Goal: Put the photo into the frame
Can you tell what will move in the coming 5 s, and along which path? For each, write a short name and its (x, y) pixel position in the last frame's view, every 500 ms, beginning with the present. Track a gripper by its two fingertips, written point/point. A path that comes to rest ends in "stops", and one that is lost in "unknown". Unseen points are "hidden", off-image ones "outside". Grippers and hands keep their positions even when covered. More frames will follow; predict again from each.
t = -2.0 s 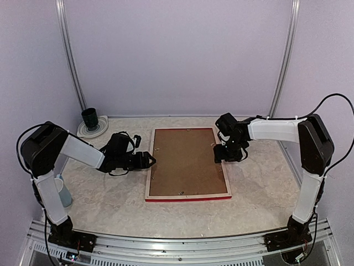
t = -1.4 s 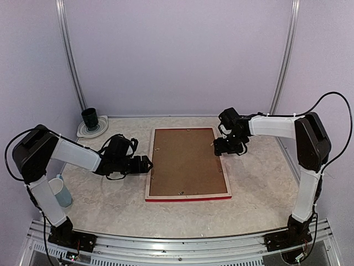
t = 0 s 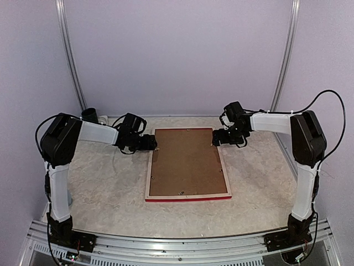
robot's left gripper: (142, 147)/(157, 145) (144, 147)/(158, 148) (145, 147)/(158, 149) (146, 148)/(159, 150) stops
robot's right gripper: (213, 143)/(231, 142) (213, 144)/(230, 143) (213, 144)/(230, 143) (213, 144)/(229, 143) (212, 144)/(229, 143) (212, 144)/(228, 144) (212, 144)/(228, 144) (211, 144)/(228, 144) (211, 144)/(228, 144) (212, 144)/(228, 144) (212, 150)/(228, 149)

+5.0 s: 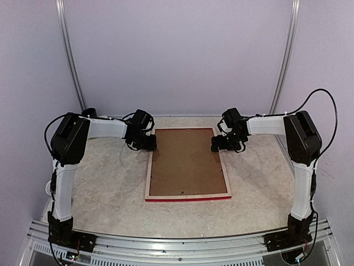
red-edged wooden picture frame: (186, 162) (184, 165) (183, 167) stops

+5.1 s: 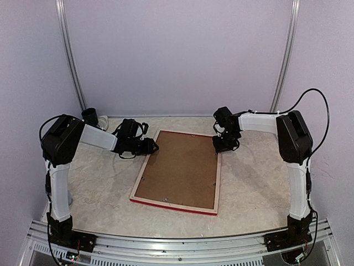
robot's left gripper: (150, 150)/(158, 148) (148, 150)/(158, 149) (151, 135)/(165, 134) (161, 115)/(176, 120) (175, 141)/(186, 146) (184, 164)/(193, 174) (201, 188)/(204, 205) (203, 193)/(205, 208) (205, 200)/(206, 206) (207, 202)/(208, 205) (208, 201)/(209, 205)
robot's right gripper: (216, 152)/(221, 151) (215, 151)/(220, 150) (213, 147)/(217, 145) (210, 145)/(217, 143) (211, 146)/(220, 143) (211, 146)/(219, 143) (211, 146)/(220, 143) (211, 147)/(220, 144) (212, 147)/(220, 144) stops

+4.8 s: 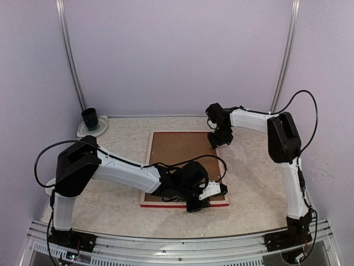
robot's left gripper: (208, 202)/(209, 205) (208, 200)/(209, 204) (199, 188)/(203, 203) (175, 140)/(192, 153) (143, 154)/(161, 154) (142, 155)/(158, 152) (145, 159)/(160, 154) (149, 153)/(165, 149) (154, 145)/(168, 141) (140, 144)/(155, 138) (127, 153)/(143, 145)
robot's right gripper: (213, 148)/(223, 144) (214, 150)/(223, 146) (212, 132)/(224, 128) (216, 142)/(229, 138) (214, 153)/(228, 151) (211, 158)/(224, 158) (211, 160)/(223, 160) (210, 162)/(222, 163) (206, 176)/(218, 175) (213, 168)/(227, 168) (218, 133)/(235, 135)

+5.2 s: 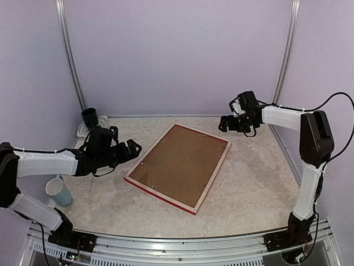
robot's left gripper: (124, 156)/(141, 148) (124, 172)/(141, 164) (128, 174)/(145, 166) (125, 178)/(143, 171) (127, 182)/(145, 176) (125, 173)/(142, 165) (125, 163)/(142, 154) (129, 150)/(144, 141) (134, 142)/(148, 133) (123, 147)/(139, 139) (122, 154)/(140, 149)
robot's right gripper: (220, 128)/(237, 129) (217, 125)/(231, 126) (215, 133)/(229, 134) (214, 137)/(228, 138) (213, 138)/(225, 139) (215, 144)/(227, 145) (218, 155)/(232, 155) (217, 166)/(231, 165) (213, 175)/(228, 174) (221, 164)/(238, 163) (222, 160)/(239, 159)

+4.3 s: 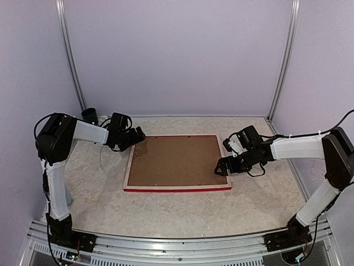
robot's left gripper: (130, 144)/(145, 136) (123, 151)/(140, 146) (123, 156)/(141, 154) (123, 156)/(138, 154) (125, 155)/(136, 153) (127, 155)/(136, 153) (125, 156)/(136, 154) (124, 157)/(134, 155) (129, 154)/(133, 153) (128, 154)/(133, 153) (126, 155)/(132, 153)
robot's right gripper: (216, 172)/(232, 169) (222, 160)/(239, 160) (222, 160)/(239, 159) (222, 159)/(239, 158) (222, 159)/(239, 158) (222, 159)/(239, 158) (221, 157)/(238, 157) (221, 157)/(238, 157) (221, 157)/(238, 156) (220, 162)/(235, 161) (217, 153)/(225, 153)

